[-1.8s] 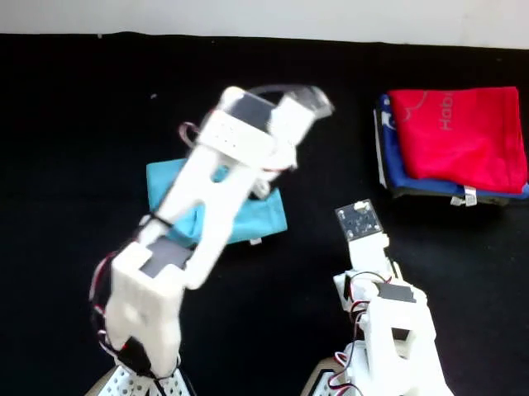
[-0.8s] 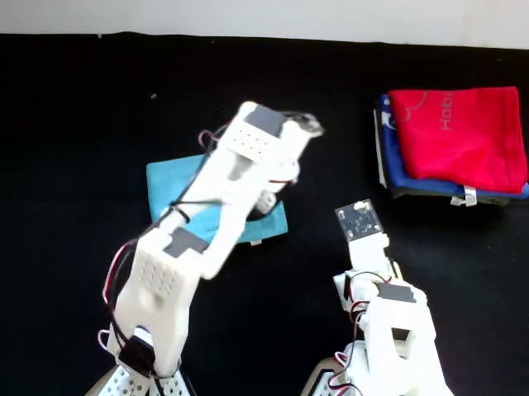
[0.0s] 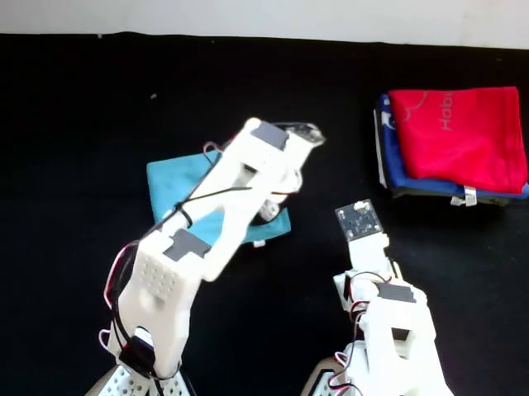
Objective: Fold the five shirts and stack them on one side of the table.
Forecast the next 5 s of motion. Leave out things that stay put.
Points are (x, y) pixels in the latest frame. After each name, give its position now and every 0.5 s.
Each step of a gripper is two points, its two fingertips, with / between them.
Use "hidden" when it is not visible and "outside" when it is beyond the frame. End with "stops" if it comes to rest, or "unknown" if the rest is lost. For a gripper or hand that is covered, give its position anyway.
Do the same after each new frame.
turquoise folded shirt: (219, 197) (222, 196) (222, 196) (222, 196) (222, 196) (222, 196) (222, 196) (220, 194) (248, 184) (297, 166) (385, 131)
left gripper: (266, 185)/(264, 190) (274, 165)/(271, 170) (205, 160)/(204, 164) (125, 218)/(126, 223) (111, 244)/(113, 249) stops
right gripper: (363, 258)/(358, 260) (363, 258)/(358, 260) (364, 258)/(359, 259) (365, 257)/(360, 259) (365, 235)/(360, 237) (323, 161)/(316, 166) (271, 133)/(259, 155) (253, 137)/(249, 147) (283, 130)/(281, 134) (331, 108)/(328, 112) (404, 69)/(400, 74)

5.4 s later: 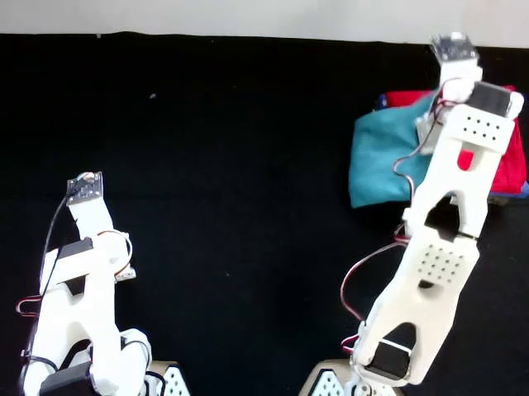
turquoise folded shirt: (410, 149) (422, 145) (435, 140) (447, 135) (462, 135) stops
right gripper: (444, 97)/(441, 101) (460, 94)/(456, 98) (475, 91)/(472, 95) (491, 88)/(488, 92) (508, 86)/(504, 90) (513, 90)/(505, 95) (524, 95)/(504, 96) (524, 93)/(503, 94) (522, 91)/(499, 92) (519, 90)/(494, 90) (520, 97)/(495, 95)

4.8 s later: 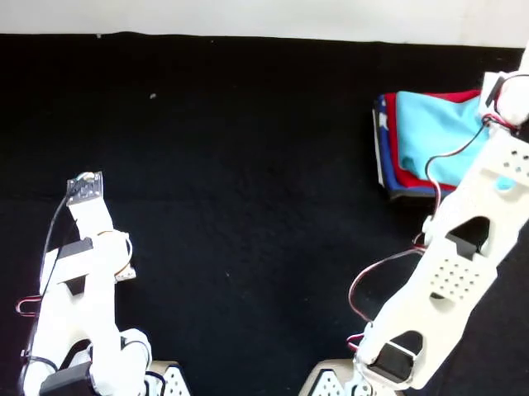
left gripper: (112, 247)/(113, 252) (112, 247)/(113, 252) (125, 243)/(126, 247) (122, 241)/(124, 246) (140, 265)/(141, 270) (143, 274)/(144, 279) stops
right gripper: (517, 89)/(491, 89) (525, 109)/(501, 103) (450, 205)/(423, 205) (407, 266)/(386, 267) (403, 269)/(385, 269) stops

